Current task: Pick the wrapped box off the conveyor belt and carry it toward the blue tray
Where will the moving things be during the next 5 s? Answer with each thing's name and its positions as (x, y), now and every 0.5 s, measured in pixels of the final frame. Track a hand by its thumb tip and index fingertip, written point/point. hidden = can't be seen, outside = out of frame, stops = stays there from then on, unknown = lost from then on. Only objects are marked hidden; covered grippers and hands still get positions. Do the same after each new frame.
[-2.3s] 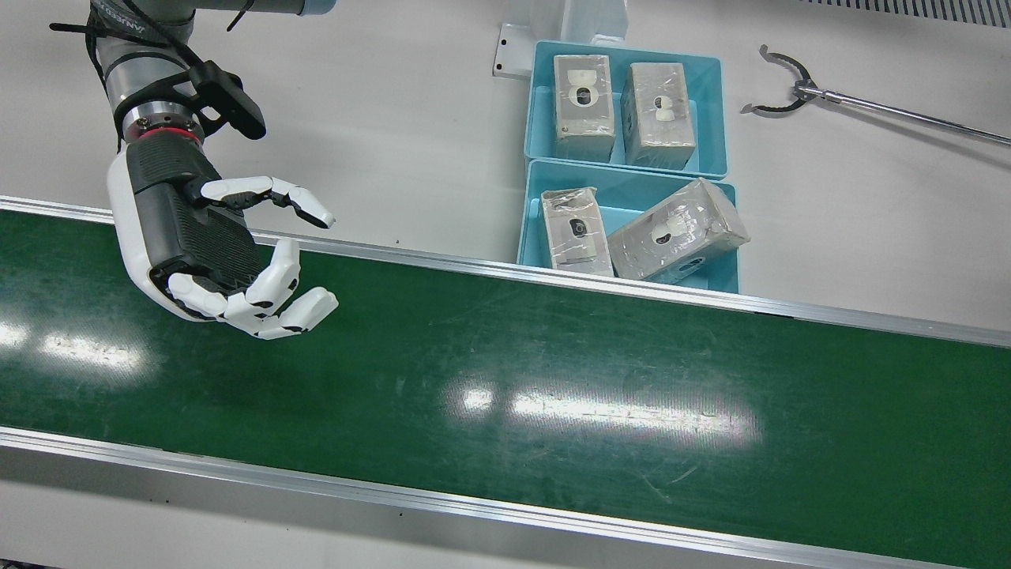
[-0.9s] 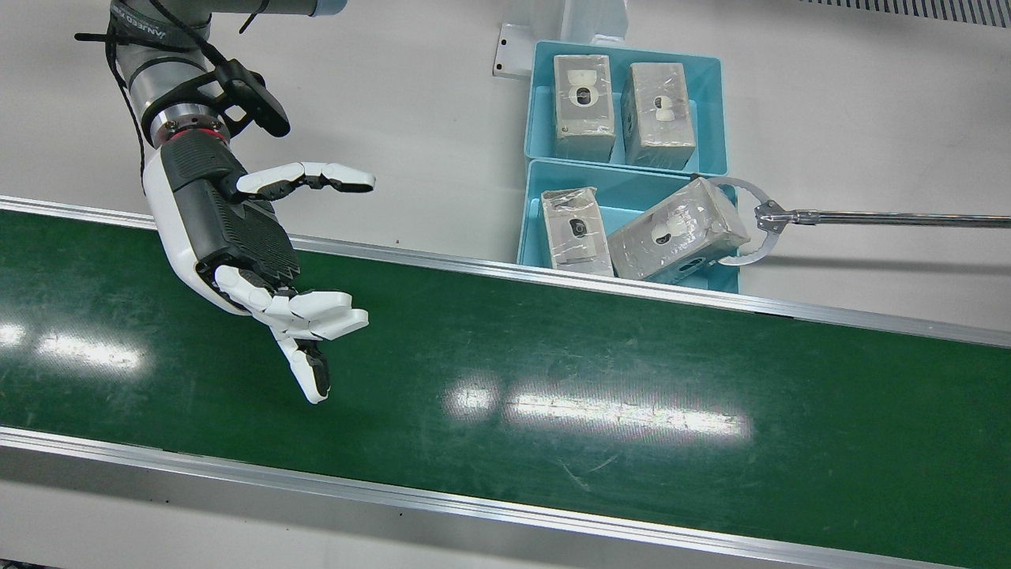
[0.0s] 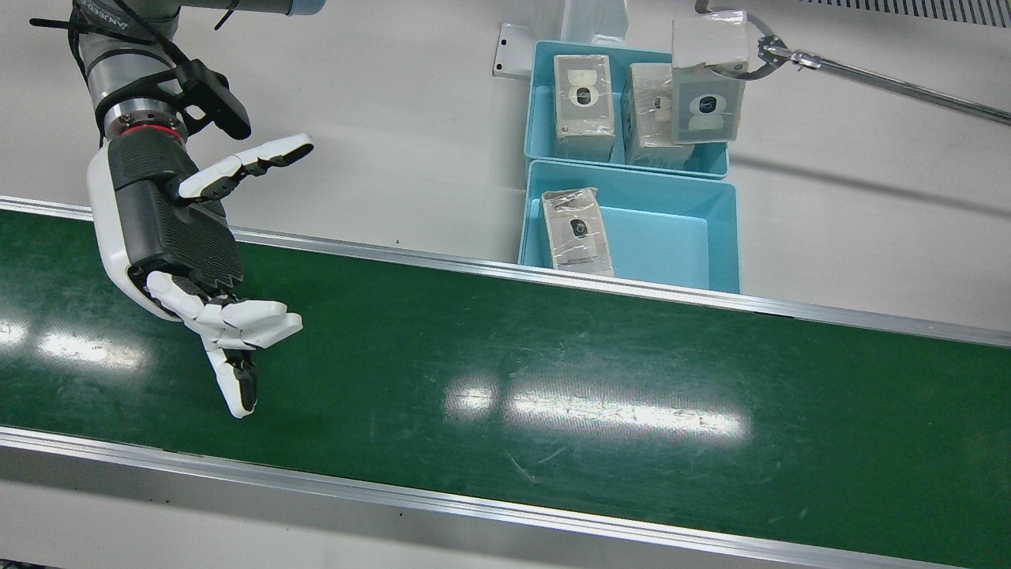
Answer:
large plastic-wrapped box: hidden hidden hidden hidden hidden (1009, 432) (1009, 428) (1008, 423) (986, 417) (961, 411) (931, 407)
wrapped box with oval holes: (709, 77) (693, 70) (677, 63) (656, 63) (634, 65) (614, 66) stops
metal reacher claw tool: (853, 71) (849, 74) (845, 77) (855, 90) (869, 106) (881, 120) stops
white and black robot hand: (311, 145)/(284, 310) (291, 126)/(262, 301) (270, 106)/(239, 291) (237, 100)/(195, 288) (200, 99)/(145, 287) (168, 99)/(102, 287) (159, 104)/(94, 293) (150, 109)/(84, 299) (138, 111)/(65, 301) (128, 111)/(50, 303) (125, 109)/(46, 308)

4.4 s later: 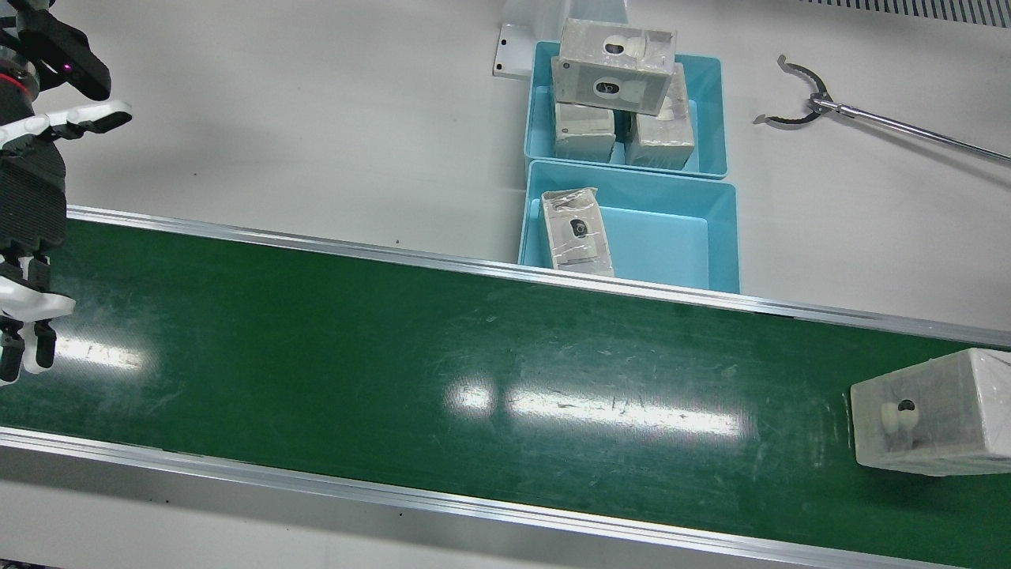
large plastic-wrapped box: (970, 413) (940, 408) (909, 404) (876, 398) (842, 393) (811, 389) (779, 385) (747, 380) (714, 375) (683, 371) (653, 367)
white and black robot hand: (130, 112)/(51, 302) (126, 110)/(47, 306) (143, 115)/(67, 314) (251, 157)/(195, 336) (358, 200)/(322, 358) (357, 220)/(313, 375) (318, 234)/(260, 391) (322, 233)/(267, 388) (345, 224)/(298, 383) (348, 220)/(301, 390) (351, 216)/(304, 398)

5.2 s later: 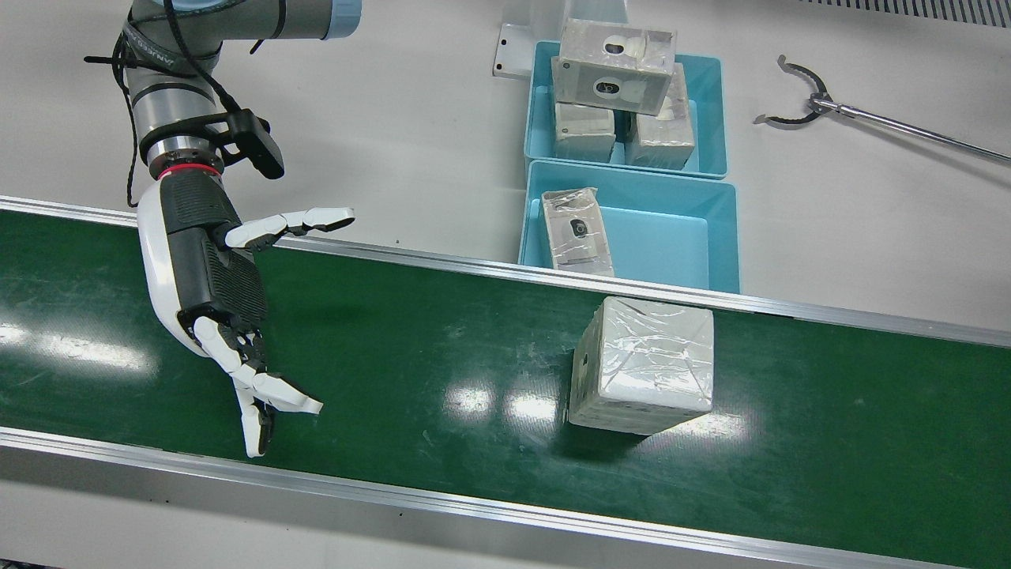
large plastic-wrapped box: (643, 365) (611, 361) (578, 356) (544, 352) (510, 347) (476, 342) (443, 338) (444, 332) (453, 245) (463, 125) (608, 101)
white and black robot hand: (352, 215)/(305, 400) (357, 226)/(310, 402) (364, 237)/(319, 404) (385, 248)/(348, 402) (406, 259)/(376, 399) (431, 266)/(406, 406) (461, 270)/(437, 419) (446, 271)/(456, 384) (436, 189)/(467, 300) (430, 74)/(476, 198) (600, 41)/(612, 161)

